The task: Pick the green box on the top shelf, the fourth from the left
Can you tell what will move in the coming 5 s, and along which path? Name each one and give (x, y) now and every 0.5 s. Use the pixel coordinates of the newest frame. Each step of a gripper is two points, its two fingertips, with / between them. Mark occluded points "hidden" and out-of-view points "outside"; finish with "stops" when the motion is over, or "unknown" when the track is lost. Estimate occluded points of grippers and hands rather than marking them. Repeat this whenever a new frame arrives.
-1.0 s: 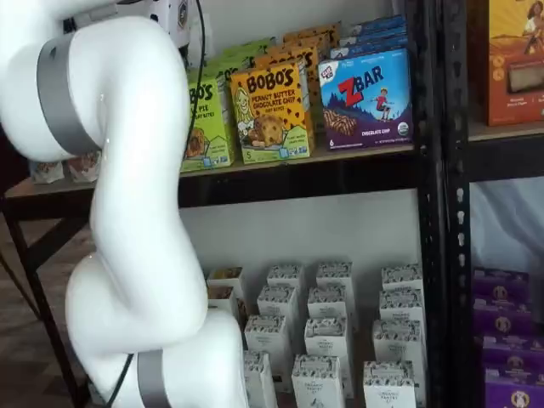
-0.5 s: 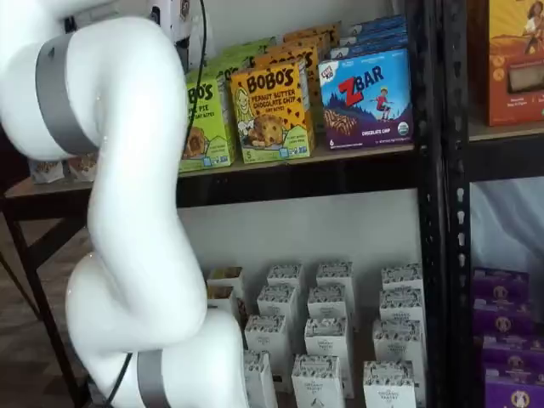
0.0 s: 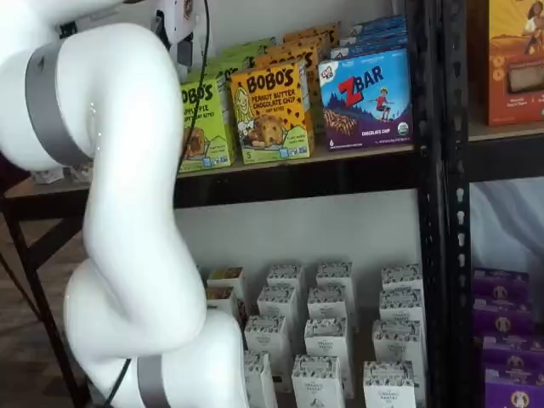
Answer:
white gripper with black fingers: (167, 68)/(186, 65) (171, 69)/(190, 66) (175, 70)/(195, 66) (184, 70)/(202, 65) (190, 73)/(208, 67) (192, 79)/(209, 72) (193, 86)/(211, 77) (195, 92)/(212, 82) (195, 97)/(212, 86) (196, 101)/(212, 90) (196, 102)/(212, 91)

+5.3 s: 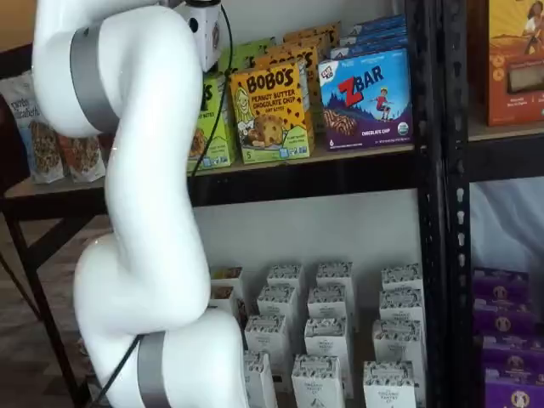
green Bobo's oat bites box: (198, 122) (198, 122) (198, 122) (198, 122) (198, 122) (198, 122) (199, 121) (199, 119) (196, 116) (190, 110) (193, 111)
white gripper with black fingers: (196, 102)/(212, 91) (196, 102)/(211, 91) (197, 101)/(210, 92) (198, 100)/(209, 93) (199, 100)/(208, 94) (200, 100)/(208, 93) (201, 99)/(208, 92) (201, 97)/(209, 90) (197, 91)/(206, 85) (192, 84)/(201, 78) (189, 83)/(198, 77)

